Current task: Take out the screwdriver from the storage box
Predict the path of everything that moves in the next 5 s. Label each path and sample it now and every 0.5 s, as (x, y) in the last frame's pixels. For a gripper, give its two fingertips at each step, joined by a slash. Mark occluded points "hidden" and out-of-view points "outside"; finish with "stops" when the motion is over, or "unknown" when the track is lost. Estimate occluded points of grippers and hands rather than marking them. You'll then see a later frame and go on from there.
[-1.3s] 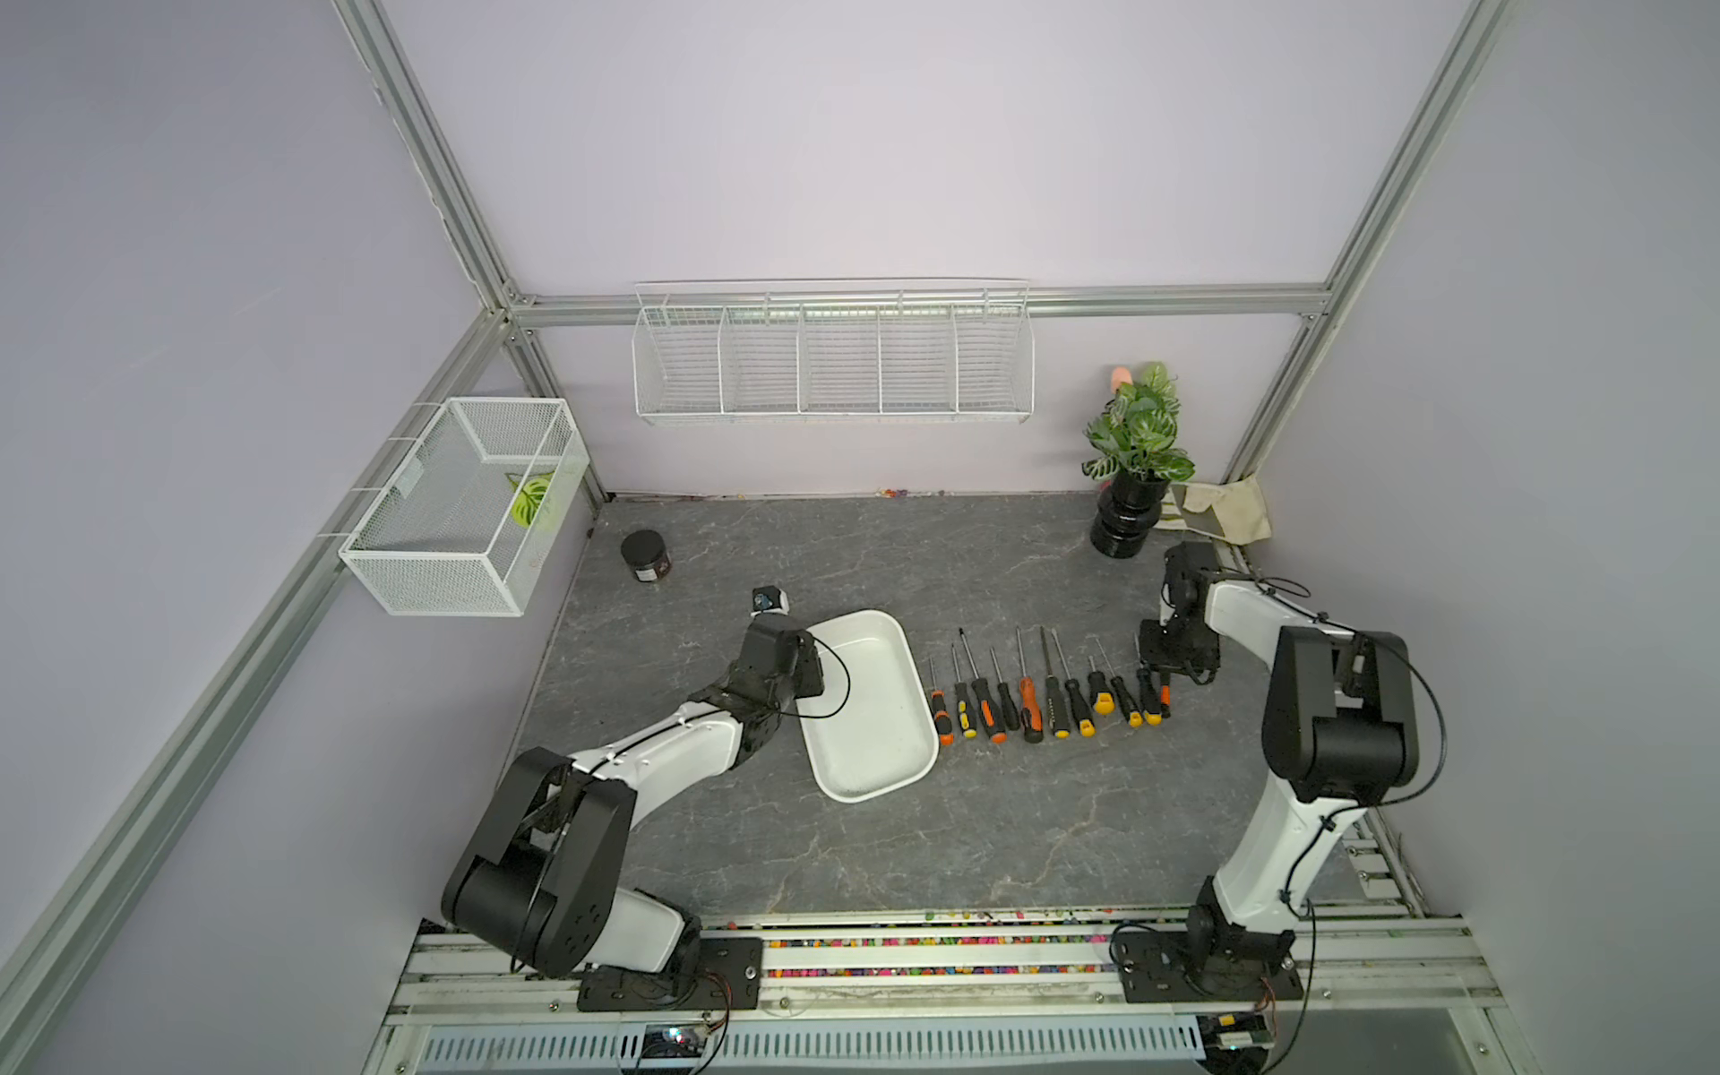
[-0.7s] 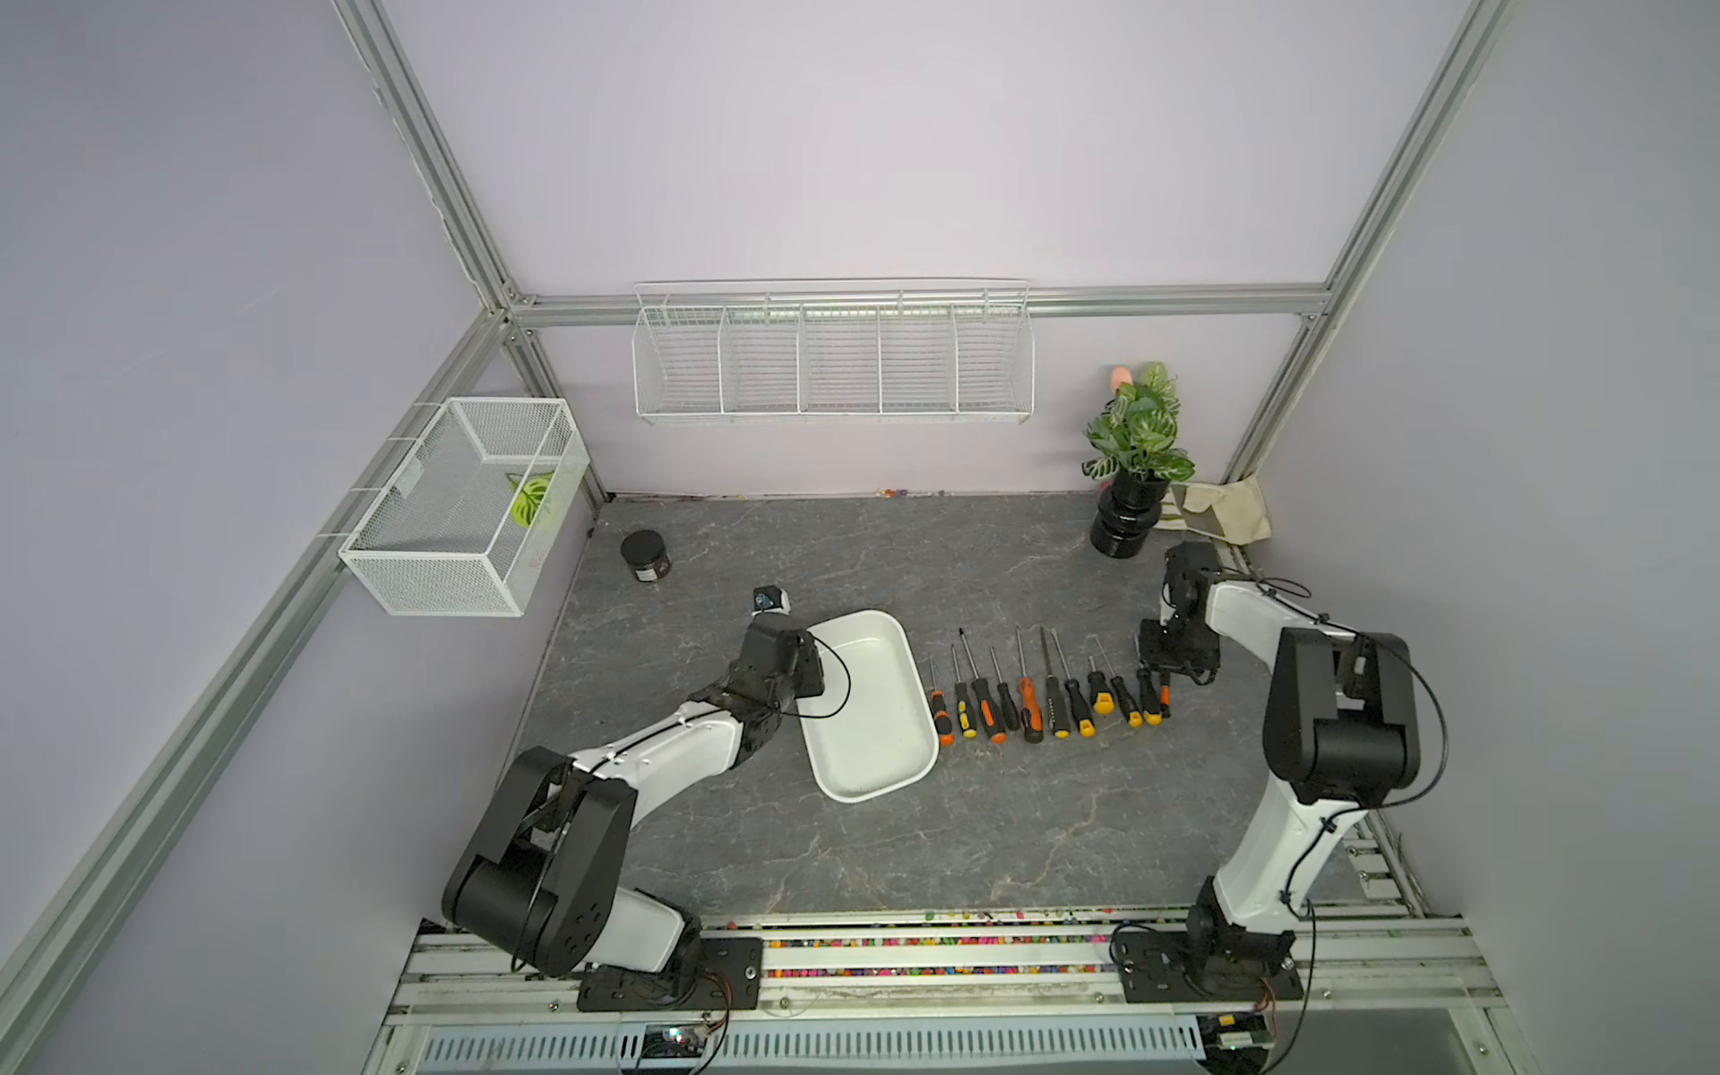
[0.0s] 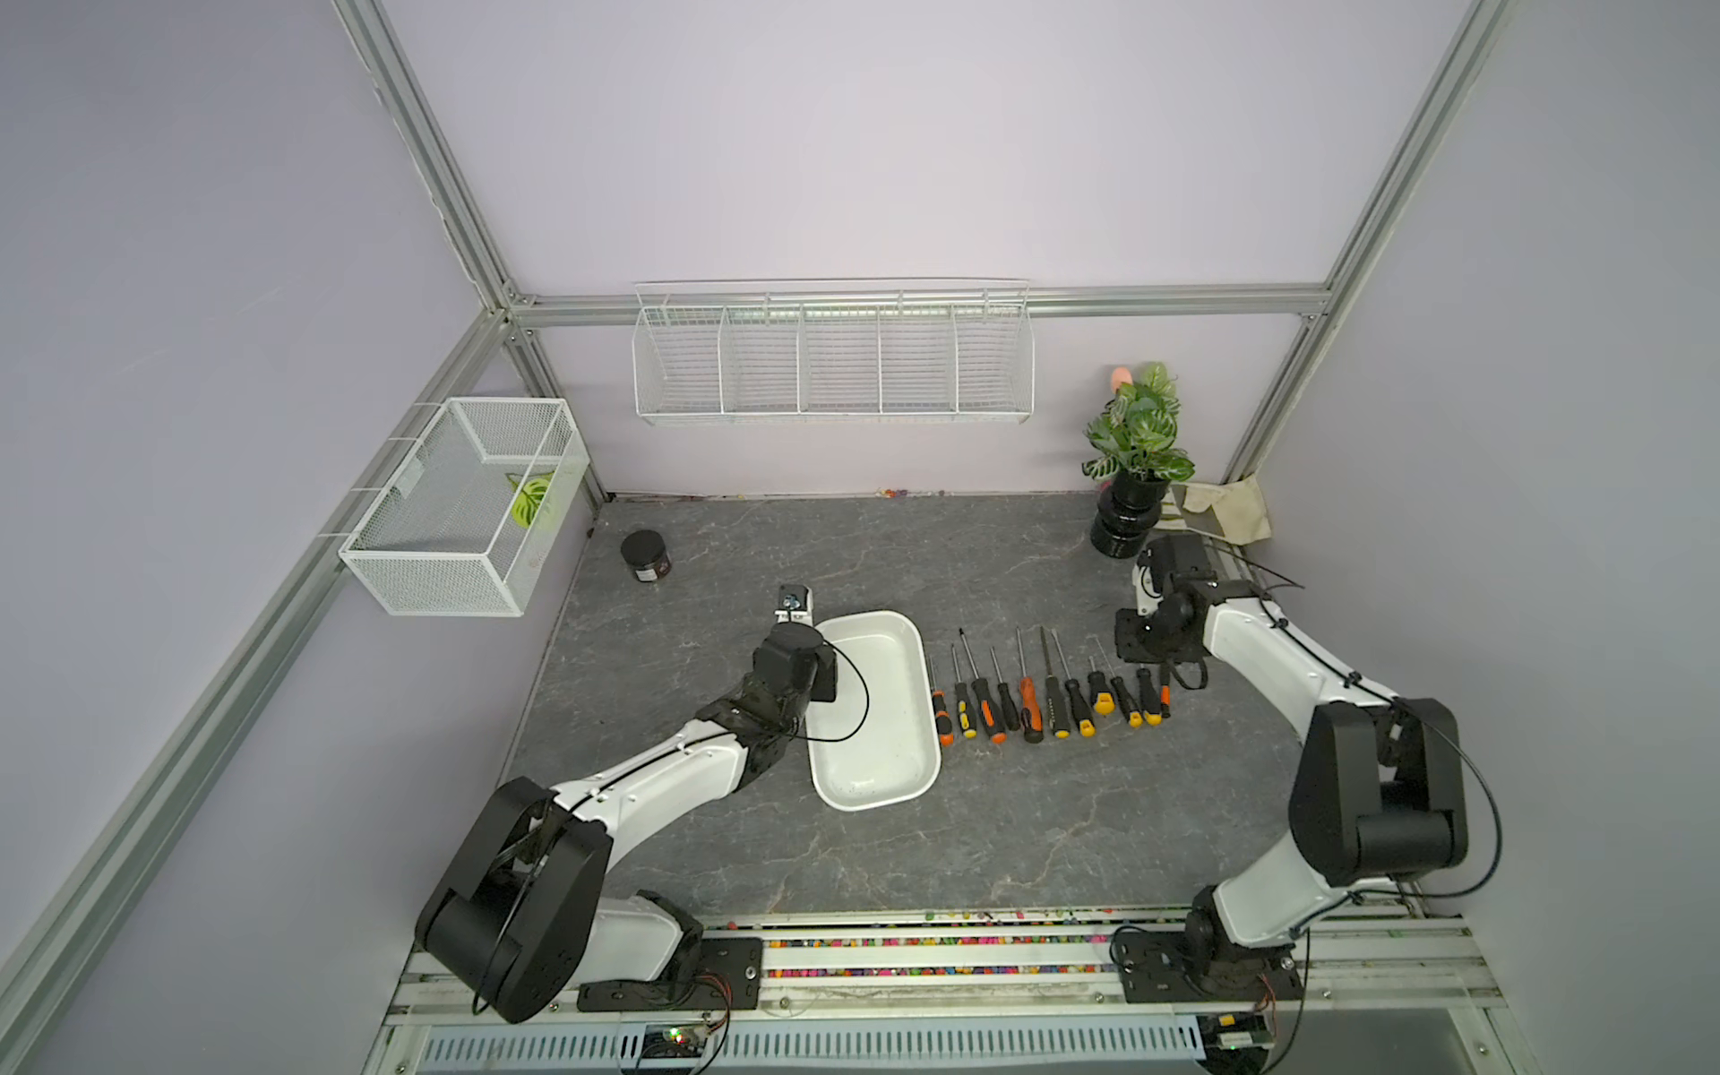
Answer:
left gripper: (809, 693)/(820, 693) (812, 685)/(825, 685) (825, 672)/(838, 675) (823, 661)/(836, 662) (820, 664)/(836, 666) (800, 644)/(822, 649) (753, 610)/(780, 630) (678, 642)/(757, 622) (621, 664)/(707, 632) stops
right gripper: (1134, 661)/(1153, 664) (1107, 685)/(1123, 688) (1107, 683)/(1123, 685) (1105, 681)/(1121, 683) (1105, 680)/(1121, 683) (1102, 675)/(1114, 656) (1130, 675)/(1145, 646) (1118, 675)/(1126, 640) stops

